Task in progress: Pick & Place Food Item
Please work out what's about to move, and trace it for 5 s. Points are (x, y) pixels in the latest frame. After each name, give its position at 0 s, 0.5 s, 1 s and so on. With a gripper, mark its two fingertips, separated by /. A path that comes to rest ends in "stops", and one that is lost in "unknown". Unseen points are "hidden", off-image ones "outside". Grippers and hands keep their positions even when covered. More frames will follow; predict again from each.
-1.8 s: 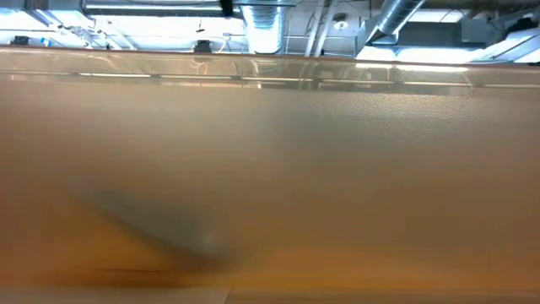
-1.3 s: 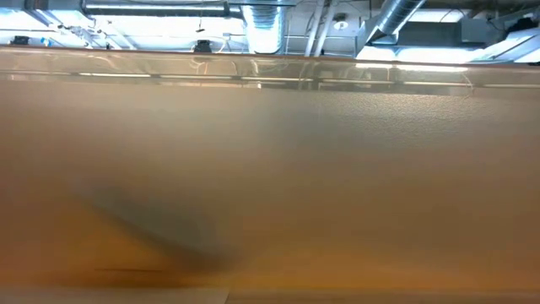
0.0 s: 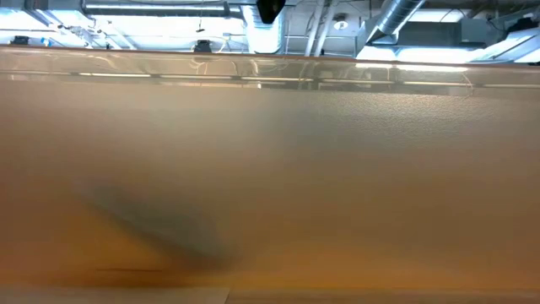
right gripper: outside outside outside outside outside outside outside outside (374, 45)/(396, 44) (366, 100)/(385, 102) (354, 122)/(374, 123)

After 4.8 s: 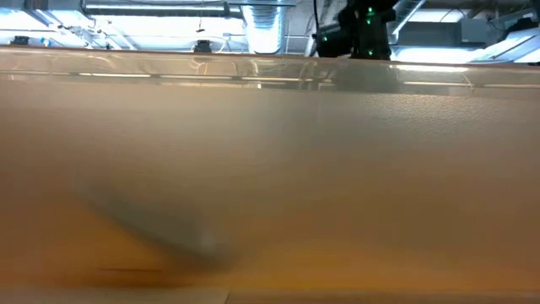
left gripper: outside outside outside outside outside outside outside outside outside (35, 83)/(64, 74) (52, 135)/(100, 130)
right gripper: (356, 118)/(376, 120) (351, 127)/(371, 128) (351, 128)/(371, 130) (347, 128)/(379, 130) (349, 119)/(386, 121) (361, 86)/(394, 86) (377, 40)/(394, 32) (387, 11)/(395, 0) stops

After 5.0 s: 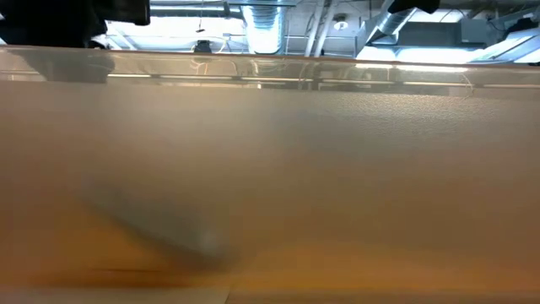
orange ramen packet: hidden hidden (52, 118) (83, 41) (175, 2) (186, 68) (199, 91) (185, 91) hidden hidden hidden
left gripper: (52, 135)/(100, 130) (44, 149)/(81, 145) (61, 118)/(77, 116) (64, 41)/(78, 37) outside (184, 46)/(201, 35) (181, 79)/(194, 73) (167, 81)/(181, 74) (163, 106)/(177, 102) (191, 119)/(204, 115) (199, 120)/(212, 116)
right gripper: (388, 11)/(396, 0) (392, 14)/(400, 0) (390, 14)/(398, 0) (389, 13)/(397, 0) (386, 13)/(394, 0) (386, 14)/(392, 0) (386, 32)/(381, 3) (380, 28)/(378, 1) stops

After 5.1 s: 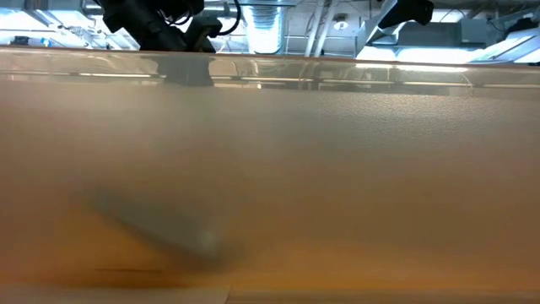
left gripper: (199, 120)/(213, 116) (197, 115)/(221, 110) (192, 96)/(231, 87) (181, 45)/(215, 34) (105, 32)/(132, 21) (7, 49)/(42, 46) (7, 74)/(44, 71) outside outside outside (15, 108)/(47, 91)

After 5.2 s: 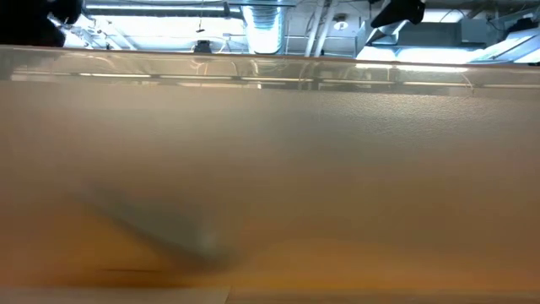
brown spice jar: hidden (175, 39) (244, 25) (279, 10) (286, 6) (287, 5) (288, 3) (290, 7) (301, 19) (331, 46) (358, 69)
left gripper: (15, 108)/(47, 91) (147, 54)/(181, 22) (229, 44)/(235, 17) (267, 29)/(264, 3) (274, 25)/(270, 0) (275, 23)/(271, 0) (275, 21)/(272, 0) (277, 25)/(272, 0) (282, 25)/(272, 0) (288, 19)/(272, 0) outside
right gripper: (370, 25)/(370, 2) (362, 16)/(364, 0) outside outside outside outside outside outside (313, 5)/(326, 12) (333, 26)/(353, 35) (358, 47)/(379, 56)

